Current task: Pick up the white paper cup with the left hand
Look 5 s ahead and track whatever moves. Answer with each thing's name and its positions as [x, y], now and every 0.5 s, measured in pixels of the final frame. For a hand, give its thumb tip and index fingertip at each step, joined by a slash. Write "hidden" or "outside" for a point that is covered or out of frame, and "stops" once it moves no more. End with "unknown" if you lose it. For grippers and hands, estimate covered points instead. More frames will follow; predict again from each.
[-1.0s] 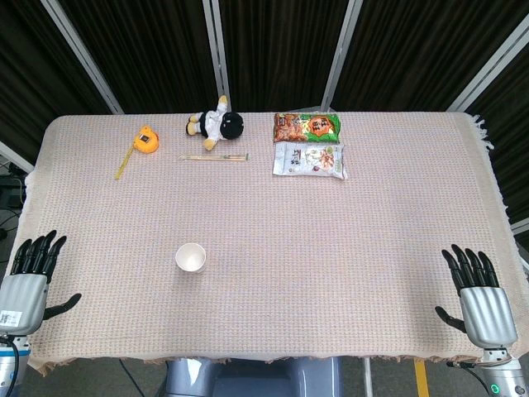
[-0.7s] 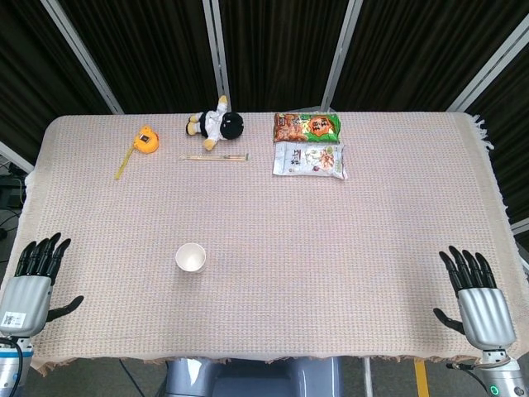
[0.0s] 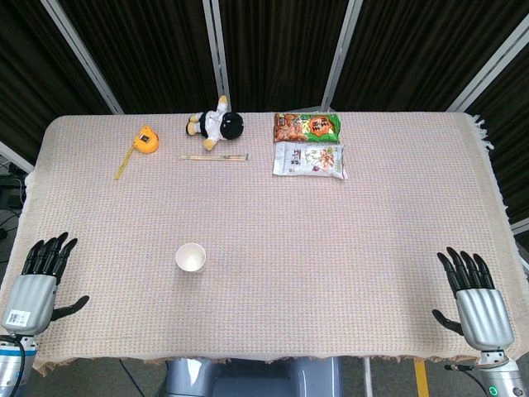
white paper cup: [191, 259] [191, 259] [191, 259] [194, 258] [201, 258] [201, 261] [177, 259] [172, 258] [175, 259] [186, 260] [212, 261]
left robot hand: [88, 297]/[77, 239] [117, 286]/[112, 227] [164, 276]/[172, 225] [185, 272]/[193, 236] [196, 266]/[200, 243] [198, 271]/[200, 245] [173, 275]/[177, 231] [173, 272]/[181, 235] [180, 272]/[187, 242] [193, 271]/[196, 250] [220, 273]/[220, 250]

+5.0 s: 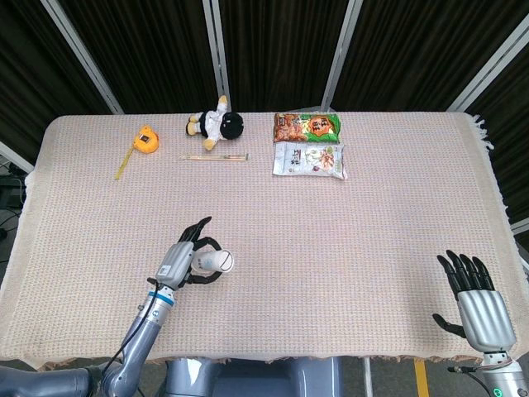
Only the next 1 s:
white paper cup: [212, 261] [200, 266] [193, 261]
left robot hand: [220, 273]/[220, 250] [205, 276]/[203, 253] [184, 276]/[178, 227]

